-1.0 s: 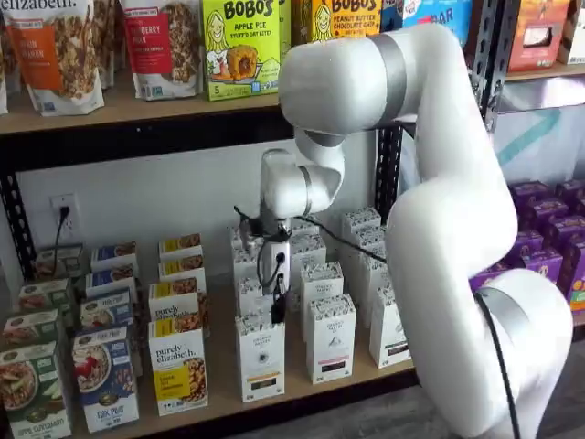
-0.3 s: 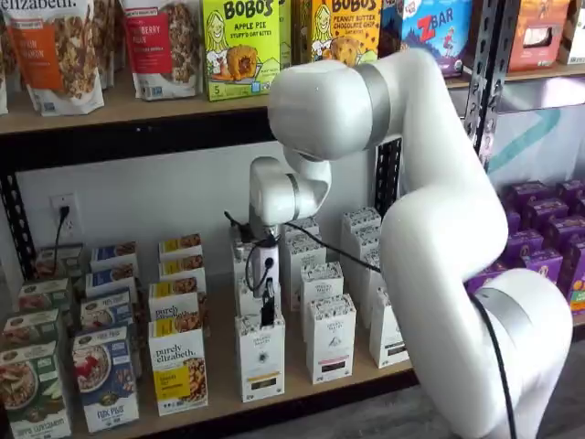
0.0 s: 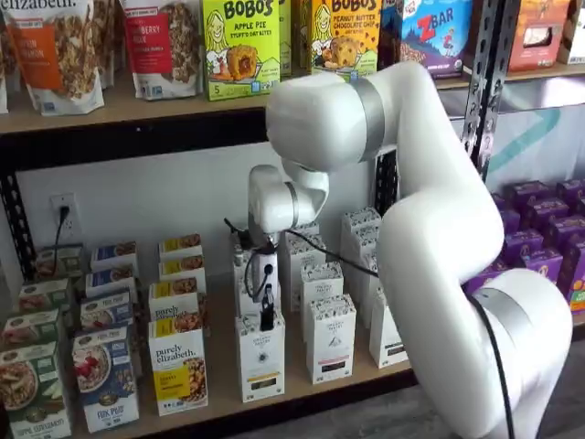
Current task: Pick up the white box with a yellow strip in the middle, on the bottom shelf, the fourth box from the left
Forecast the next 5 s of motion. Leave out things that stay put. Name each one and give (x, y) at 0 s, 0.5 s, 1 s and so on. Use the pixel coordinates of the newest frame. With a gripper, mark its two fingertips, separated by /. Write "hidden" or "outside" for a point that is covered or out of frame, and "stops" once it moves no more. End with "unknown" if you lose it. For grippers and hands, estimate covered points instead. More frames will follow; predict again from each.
gripper: (267, 325)/(259, 300) (266, 331)/(259, 307) (267, 337)/(260, 312) (266, 340)/(259, 314) (268, 342)/(261, 316) (269, 340)/(263, 318) (268, 341)/(262, 322) stops

